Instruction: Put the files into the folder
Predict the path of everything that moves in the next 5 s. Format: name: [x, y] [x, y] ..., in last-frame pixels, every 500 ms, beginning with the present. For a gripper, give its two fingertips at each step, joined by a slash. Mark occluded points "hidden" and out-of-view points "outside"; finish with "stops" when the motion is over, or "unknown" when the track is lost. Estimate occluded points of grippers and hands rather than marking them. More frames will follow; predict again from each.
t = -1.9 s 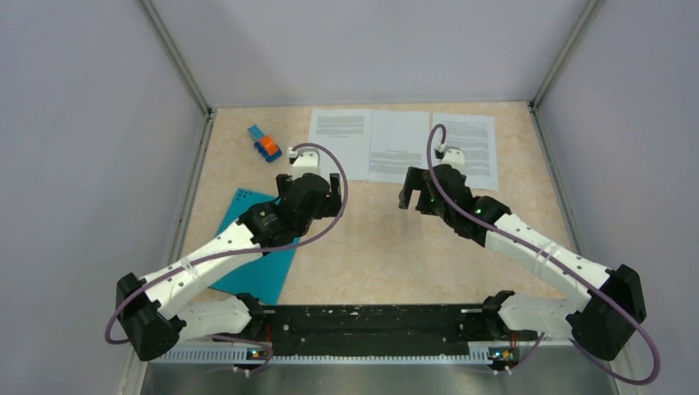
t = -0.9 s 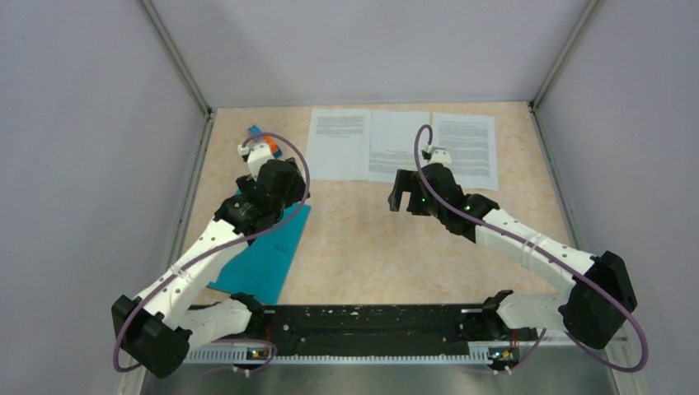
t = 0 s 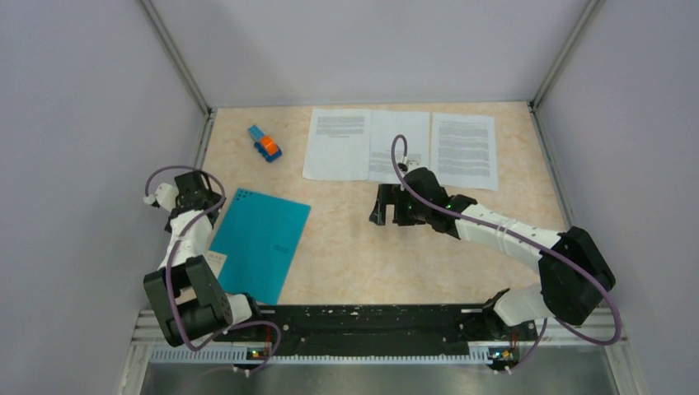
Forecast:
teal folder with black interior: [258, 245] [260, 245] [272, 242] [310, 239] [345, 237] [358, 237] stops
robot's left gripper: [201, 235]/[214, 207] [208, 252]/[219, 225] [231, 240]/[246, 214] [270, 238]/[290, 216] [311, 248]/[337, 232] [309, 228]/[331, 221] [301, 194]/[322, 187] [300, 186]/[318, 180] [304, 189]/[317, 185] [307, 190]/[314, 188] [308, 191]/[311, 190]
robot's right gripper: [371, 217]/[398, 216] [373, 227]/[399, 225] [372, 227]/[398, 225] [373, 231]/[399, 232] [384, 239]/[411, 241] [390, 238]/[417, 241] [382, 256]/[402, 266] [359, 272]/[375, 287] [354, 265]/[364, 283] stops

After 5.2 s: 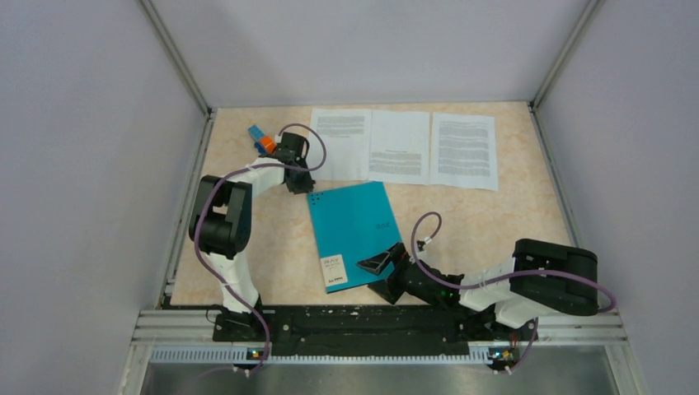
teal folder with black interior: [358, 237] [359, 236] [359, 236] [360, 236] [363, 237] [363, 232] [364, 231] [366, 234] [371, 243] [372, 246] [362, 246]
robot's left gripper: [308, 191]/[311, 190] [308, 191]/[311, 190] [310, 192]/[312, 191] [314, 197]/[314, 197] [316, 205]/[316, 205] [298, 188]/[311, 180] [284, 183]/[304, 163] [296, 195]/[302, 190] [311, 196]/[311, 196] [319, 190]/[319, 190] [275, 178]/[297, 170]
robot's right gripper: [358, 263]/[368, 283] [358, 261]/[367, 282] [362, 258]/[369, 279] [368, 254]/[374, 271] [372, 257]/[376, 261] [367, 261]/[367, 261] [353, 266]/[353, 266] [348, 267]/[349, 267] [332, 287]/[359, 258] [363, 235]/[394, 226] [363, 252]/[390, 246]

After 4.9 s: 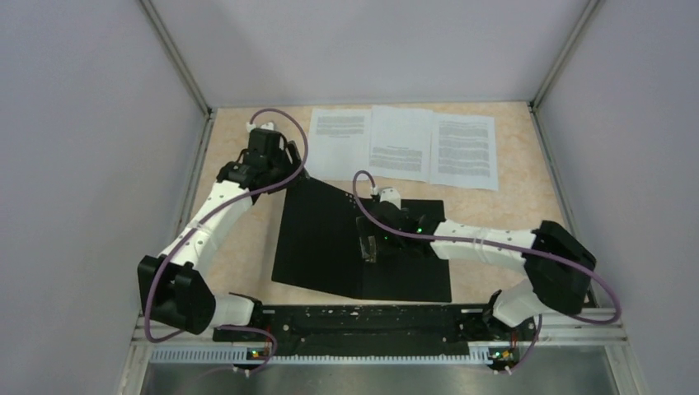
teal folder with black interior: [363, 244] [360, 248] [365, 247] [383, 247] stops
robot's left gripper: [286, 183]/[307, 175] [279, 188]/[296, 182] [316, 227]/[332, 222] [318, 241]/[331, 237] [306, 246]/[317, 242] stops
robot's right gripper: [362, 247]/[391, 240] [365, 247]/[378, 244] [374, 244]/[382, 243] [386, 244]/[395, 242] [391, 245]/[398, 244] [389, 251]/[393, 250] [388, 254]/[391, 254] [391, 257]/[393, 256] [391, 257]/[393, 256] [393, 256]/[393, 256] [389, 248]/[396, 247]

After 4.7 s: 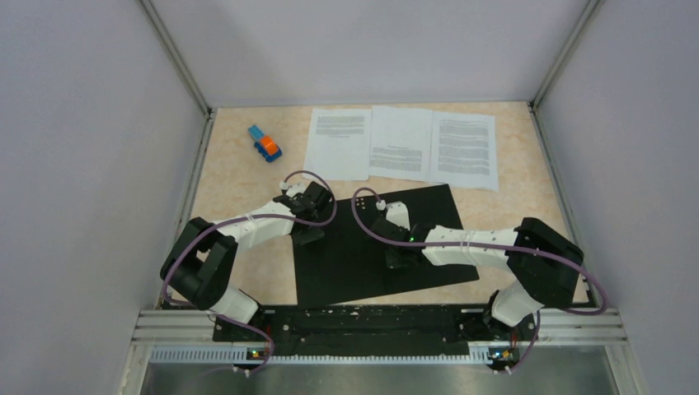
robot's right gripper: [394, 257]/[396, 256] [389, 247]/[393, 246] [389, 248]/[391, 248] [389, 247]/[390, 247] [389, 248]/[390, 248] [389, 250]/[392, 249] [389, 253]/[392, 252] [390, 253]/[392, 252] [392, 252]/[394, 252] [392, 248]/[396, 246] [400, 237]/[409, 236]

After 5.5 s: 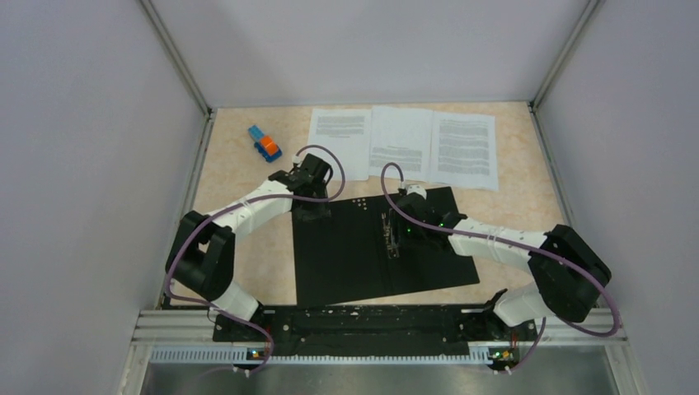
white sheet with short text block: [339, 144] [339, 144] [339, 144] [339, 144] [339, 144] [339, 144] [339, 144] [339, 144] [346, 146] [354, 150] [356, 154]
white sheet full of text: [464, 151] [464, 151] [464, 151] [464, 151] [464, 151] [464, 151] [464, 151] [464, 151] [450, 150] [434, 149] [421, 148]
robot's left gripper: [311, 220]/[325, 217] [311, 220]/[325, 217] [312, 220]/[326, 218] [313, 221]/[328, 218] [310, 157]/[336, 150] [302, 130]/[326, 121] [300, 141]/[322, 131] [305, 139]/[327, 128] [313, 140]/[333, 127] [323, 141]/[343, 127] [325, 143]/[343, 128]
robot's right gripper: [390, 239]/[404, 237] [391, 232]/[395, 232] [386, 240]/[388, 240] [379, 232]/[394, 233] [405, 169]/[433, 176] [460, 129]/[483, 144] [481, 135]/[502, 150] [475, 131]/[496, 145] [456, 131]/[478, 144] [441, 131]/[463, 142] [423, 134]/[445, 143]

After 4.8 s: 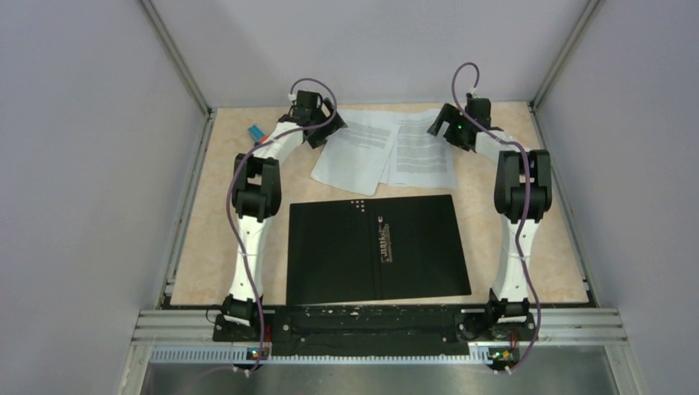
white sheet with short text block: [392, 147] [388, 150] [383, 152] [377, 152] [370, 153] [366, 154] [361, 155] stops
white sheet full of text: [422, 148] [419, 149] [418, 154] [413, 154] [405, 154] [409, 151] [422, 135] [375, 130] [337, 147] stops
robot's left gripper: [327, 142]/[346, 127] [322, 146]/[339, 132] [318, 148]/[338, 137] [318, 151]/[338, 142] [320, 151]/[338, 143] [322, 151]/[339, 143] [321, 151]/[340, 142] [308, 155]/[327, 143] [304, 153]/[323, 140] [302, 147]/[322, 136] [312, 139]/[333, 129]
robot's right gripper: [427, 133]/[449, 143] [424, 135]/[446, 144] [430, 141]/[453, 150] [415, 144]/[436, 152] [404, 147]/[419, 156] [414, 149]/[417, 151] [425, 132]/[427, 133] [375, 127]/[378, 129] [365, 141]/[385, 150] [374, 148]/[396, 158] [366, 138]/[386, 148]

